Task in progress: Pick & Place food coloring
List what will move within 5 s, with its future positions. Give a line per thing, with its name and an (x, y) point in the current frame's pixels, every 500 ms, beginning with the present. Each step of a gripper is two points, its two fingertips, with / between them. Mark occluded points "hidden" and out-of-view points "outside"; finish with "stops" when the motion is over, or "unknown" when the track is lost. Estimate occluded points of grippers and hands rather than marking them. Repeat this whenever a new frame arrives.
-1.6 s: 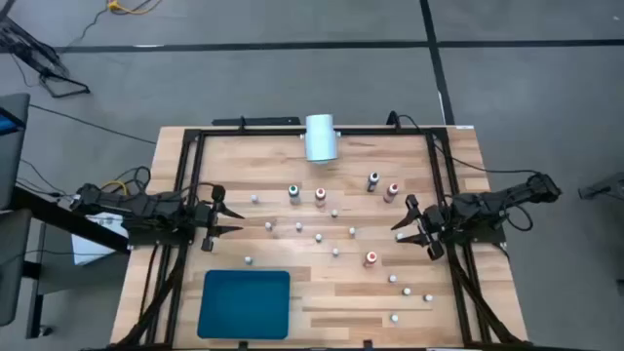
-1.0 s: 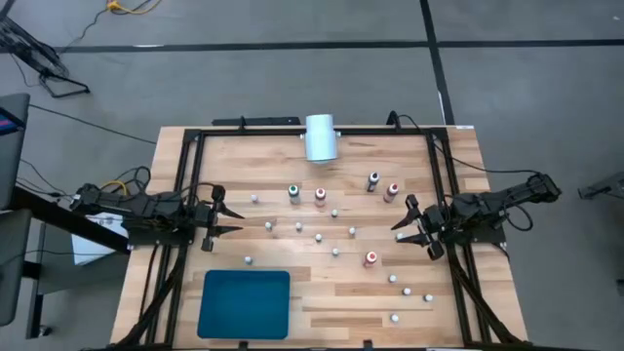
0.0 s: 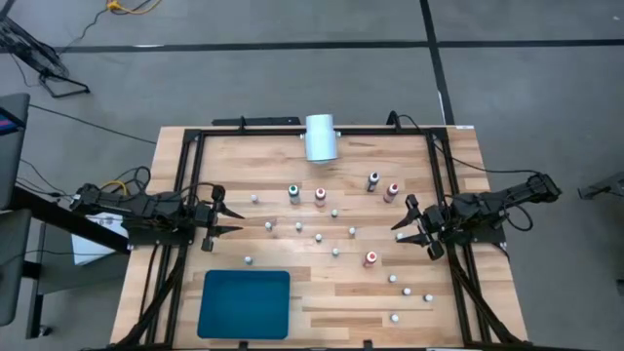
robot's left gripper: (245, 218)/(243, 227) (245, 218)/(243, 227) (244, 216)/(243, 225) (244, 212)/(244, 221) (251, 197)/(252, 206) (254, 187)/(255, 195) (250, 186)/(250, 194) (253, 188)/(253, 202) (255, 190)/(254, 203) (255, 194)/(255, 200) (256, 197)/(256, 201)

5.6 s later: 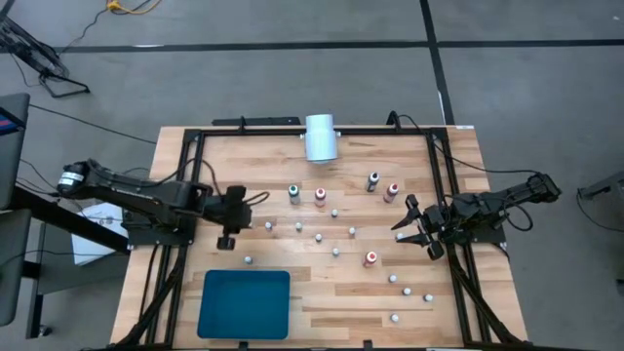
robot's left gripper: (251, 222)/(250, 226) (257, 247)/(256, 252) (271, 273)/(269, 277) (273, 280)/(270, 284) (273, 279)/(270, 283) (272, 278)/(269, 282) stops

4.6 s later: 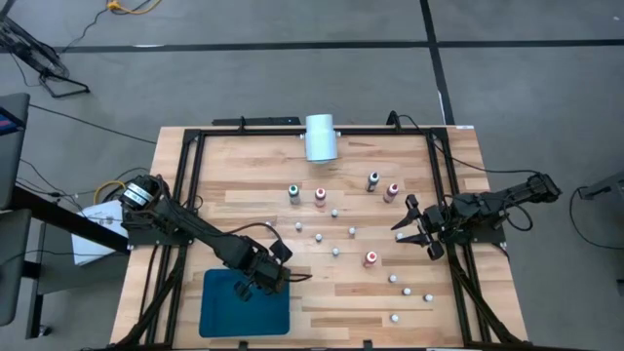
robot's left gripper: (273, 274)/(270, 278) (272, 274)/(269, 278) (273, 273)/(269, 277) (277, 272)/(270, 279) (285, 270)/(278, 276) (285, 267)/(279, 273) (279, 256)/(274, 263) (278, 240)/(275, 249) (288, 226)/(286, 236) (288, 224)/(286, 233) (281, 210)/(279, 219)

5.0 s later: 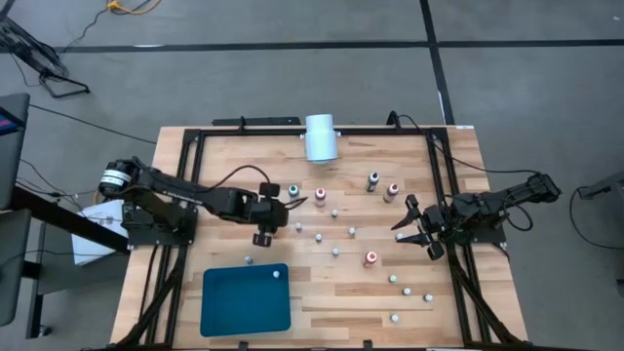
robot's left gripper: (281, 210)/(279, 219) (268, 215)/(267, 223) (270, 220)/(268, 228) (269, 220)/(267, 228) (269, 221)/(268, 227) (272, 224)/(271, 228) (268, 232)/(267, 236) (252, 270)/(249, 274) (254, 278)/(252, 281) (269, 274)/(266, 277) (270, 270)/(267, 273)

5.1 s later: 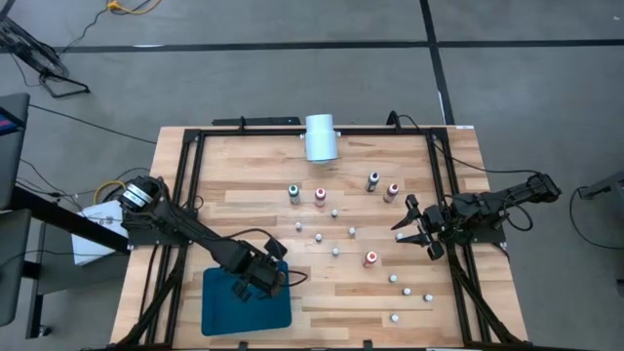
small white cap: hidden hidden hidden (276, 271) (276, 271) (276, 271) (276, 271) (299, 276) (319, 278) (329, 279) (329, 279)
small white cap: hidden hidden hidden (267, 274) (267, 274) (267, 274) (267, 274) (291, 277) (310, 279) (320, 280) (320, 280)
teal tray: (247, 297) (247, 297) (247, 297) (247, 297) (247, 297) (247, 297) (248, 297) (270, 299) (288, 299) (296, 298) (296, 298)
robot's left gripper: (270, 270)/(267, 273) (271, 269)/(266, 275) (268, 269)/(262, 276) (234, 273)/(231, 283) (188, 271)/(190, 282) (189, 278)/(190, 288) (203, 281)/(203, 291) (228, 281)/(228, 291) (252, 276)/(251, 286) (255, 274)/(253, 284) (247, 256)/(245, 265)

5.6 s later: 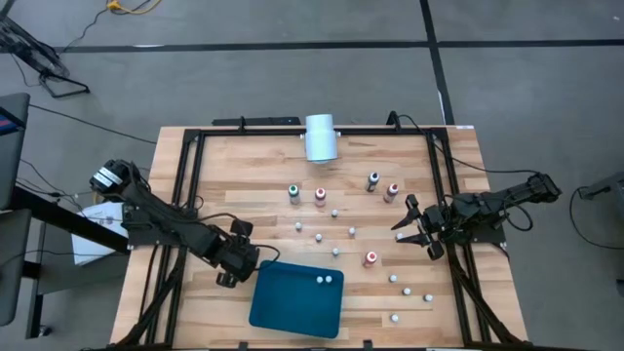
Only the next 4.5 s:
robot's left gripper: (248, 250)/(246, 259) (251, 254)/(249, 263) (251, 254)/(249, 263) (250, 257)/(249, 262) (250, 261)/(249, 265) (247, 254)/(246, 259) (272, 264)/(270, 268) (284, 273)/(282, 277) stops

